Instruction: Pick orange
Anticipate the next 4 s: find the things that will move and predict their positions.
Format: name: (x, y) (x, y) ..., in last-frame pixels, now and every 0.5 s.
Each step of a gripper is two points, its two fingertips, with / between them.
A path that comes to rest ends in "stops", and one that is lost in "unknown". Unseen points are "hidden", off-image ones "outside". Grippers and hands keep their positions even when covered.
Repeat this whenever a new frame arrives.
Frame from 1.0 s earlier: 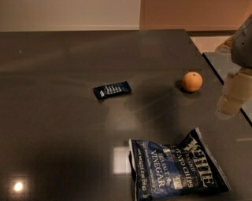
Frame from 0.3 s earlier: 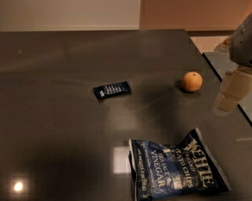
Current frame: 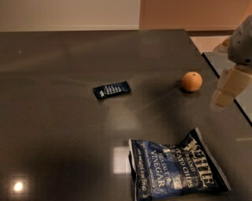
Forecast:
orange: (192, 82) (192, 82) (192, 82) (192, 82) (192, 82) (192, 82) (191, 83) (189, 75) (186, 61)
robot gripper: (215, 108)/(215, 50) (211, 103)/(212, 53) (207, 100)/(210, 56) (202, 100)/(204, 61) (197, 100)/(198, 66) (193, 96)/(194, 71) (189, 90)/(190, 76) (187, 82)/(188, 68) (185, 69)/(186, 55)

